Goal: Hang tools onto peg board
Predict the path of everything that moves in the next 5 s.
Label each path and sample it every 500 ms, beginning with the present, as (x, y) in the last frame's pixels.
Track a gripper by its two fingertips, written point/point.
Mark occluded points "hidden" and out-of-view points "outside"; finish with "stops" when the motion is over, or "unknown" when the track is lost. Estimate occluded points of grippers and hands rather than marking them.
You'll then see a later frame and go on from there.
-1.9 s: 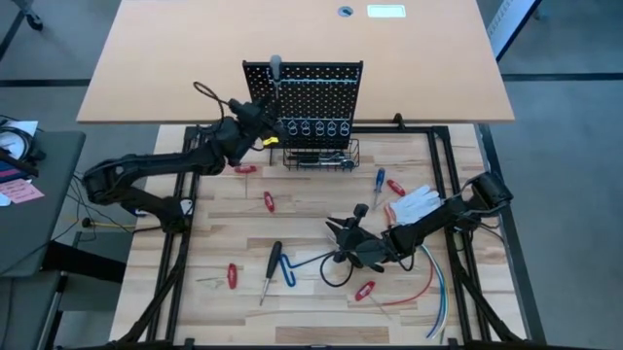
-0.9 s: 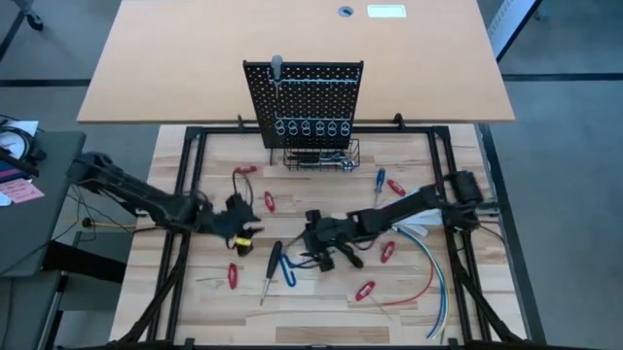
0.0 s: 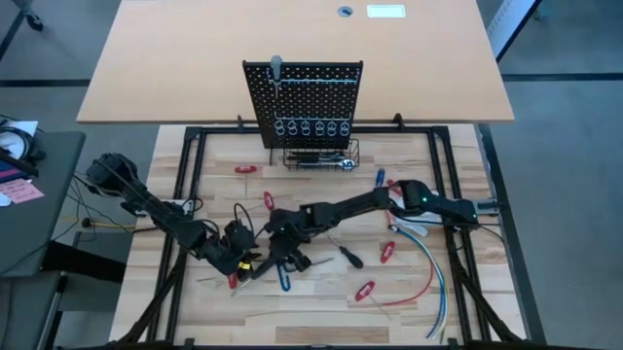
large black screwdriver: (256, 274) (267, 238) (278, 231) (285, 226) (283, 226) (295, 213) (305, 153) (294, 78) (290, 65) stops
blue T-handle hex key: (297, 271) (282, 265) stops
robot's left gripper: (259, 246)/(261, 254) (255, 235)/(258, 244) (261, 225)/(264, 232) (270, 229)/(272, 237) (265, 229)/(265, 229) (278, 222)/(278, 222) (301, 157)/(301, 157) (293, 97)/(294, 97) (291, 90)/(291, 90) stops
robot's right gripper: (279, 262)/(273, 253) (290, 230)/(288, 225) (303, 220)/(302, 214) (307, 225)/(306, 219) (312, 222)/(312, 208) (335, 216)/(338, 203) stops

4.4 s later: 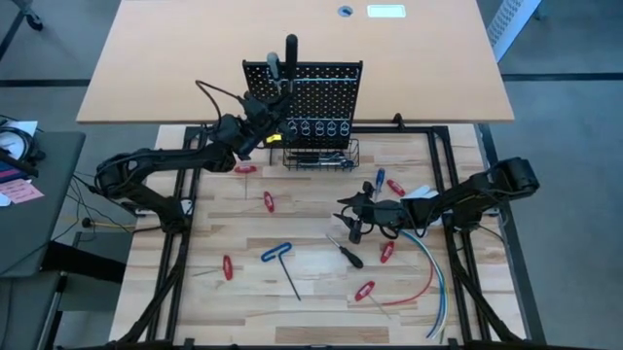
small black screwdriver: (347, 253) (347, 253) (347, 253) (347, 253) (347, 253) (347, 253) (346, 249) (346, 243) (343, 236) (328, 226) (314, 216)
robot's left gripper: (291, 90)/(291, 90) (290, 90)/(290, 90) (286, 92)/(291, 94) (293, 106)/(300, 112) (284, 158)/(287, 168) (300, 226)/(299, 235) (332, 232)/(328, 241) (333, 239)/(331, 243) (318, 238)/(318, 238) (301, 208)/(301, 208) (297, 208)/(297, 208)
robot's right gripper: (333, 214)/(337, 202) (333, 214)/(337, 202) (333, 214)/(337, 202) (334, 214)/(338, 202) (335, 226)/(337, 213) (358, 256)/(357, 243) (378, 269)/(380, 257) (380, 269)/(381, 260) (361, 265)/(361, 256) (331, 231)/(332, 223) (297, 228)/(298, 213)

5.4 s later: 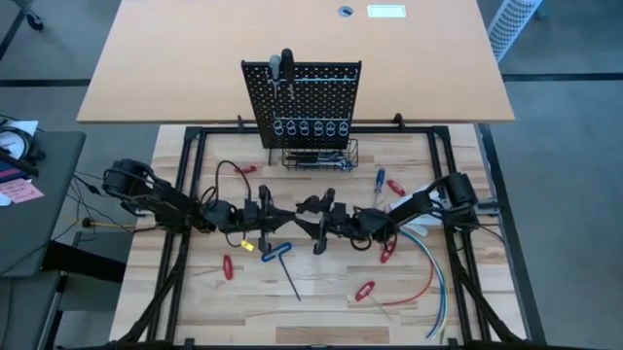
small black screwdriver: (303, 208) (307, 208) (306, 211) (300, 217) (296, 217) (292, 215) (289, 213) (289, 213) (297, 158) (299, 100) (303, 81)
robot's left gripper: (296, 218)/(296, 218) (296, 219)/(296, 220) (296, 206)/(298, 218) (303, 208)/(306, 227) (305, 216)/(305, 223) (293, 203)/(295, 211) (291, 203)/(292, 211) (291, 203)/(292, 214) (263, 196)/(269, 212) (267, 209)/(274, 224) (268, 210)/(276, 225)
robot's right gripper: (294, 216)/(297, 202) (296, 218)/(297, 212) (309, 215)/(310, 210) (297, 227)/(298, 222) (297, 232)/(298, 224) (298, 227)/(299, 216) (293, 228)/(293, 220) (294, 225)/(294, 224) (306, 169)/(306, 169) (291, 113)/(291, 112) (306, 90)/(306, 90)

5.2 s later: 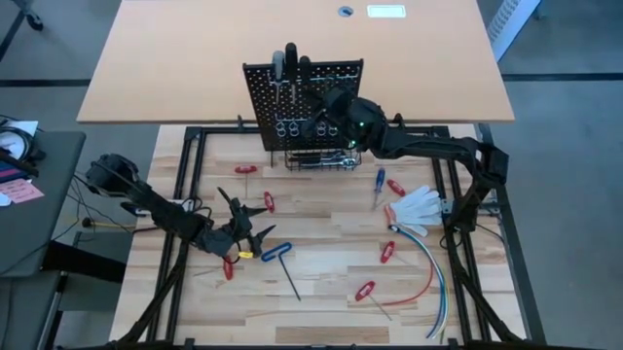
grey-handled screwdriver: (278, 75) (278, 78) (278, 78) (278, 78) (278, 78) (278, 78) (278, 78) (273, 77) (268, 80) stops
robot's right gripper: (307, 90)/(307, 90) (305, 94)/(305, 94) (308, 99)/(309, 98) (306, 114)/(313, 107) (296, 155)/(298, 146) (294, 118)/(305, 105) (278, 75)/(286, 65) (270, 89)/(277, 80) (298, 123)/(303, 112) (298, 118)/(304, 111) (305, 93)/(305, 93)

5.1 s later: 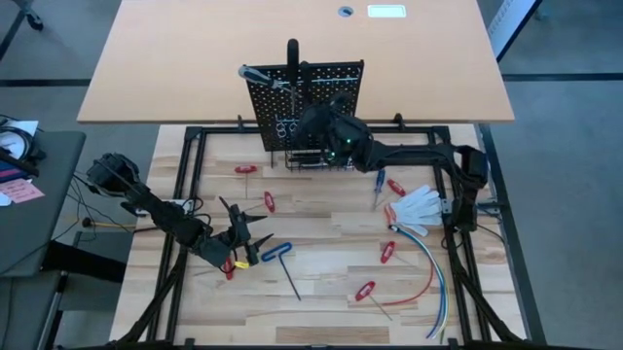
grey-handled screwdriver: (267, 81) (269, 80) (272, 79) stops
robot's right gripper: (307, 90)/(307, 89) (302, 98)/(302, 98) (293, 106)/(293, 106) (284, 125)/(284, 125) (295, 105)/(295, 105) (290, 108)/(290, 108) (297, 113)/(297, 113) (279, 114)/(279, 114) (287, 108)/(287, 108) (297, 138)/(297, 138) (312, 215)/(312, 215)

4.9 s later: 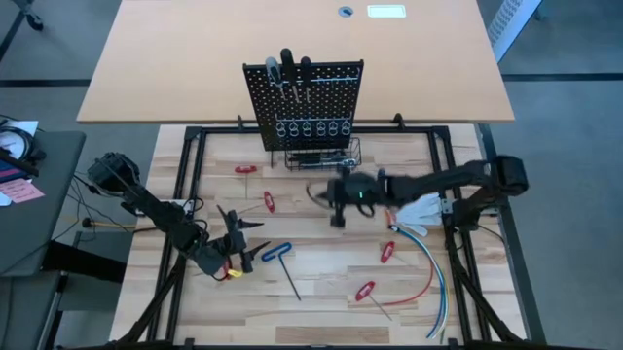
blue T-handle hex key: (282, 265) (282, 265) (284, 262) (287, 253) (290, 244) (290, 236) (288, 233) (288, 233) (287, 235) stops
robot's left gripper: (265, 224)/(270, 241) (269, 244)/(270, 259) (271, 239)/(273, 248) (282, 223)/(283, 226) (285, 223)/(285, 224) (284, 220)/(284, 220) (282, 219)/(282, 219) (282, 221)/(282, 221) stops
robot's right gripper: (315, 199)/(315, 199) (302, 250)/(302, 250) (304, 233)/(304, 233) (307, 215)/(307, 215) (307, 227)/(307, 218) (306, 229)/(308, 220) (300, 217)/(302, 209) (291, 224)/(292, 219) (291, 218)/(292, 210) (294, 221)/(296, 214) (293, 224)/(294, 220)

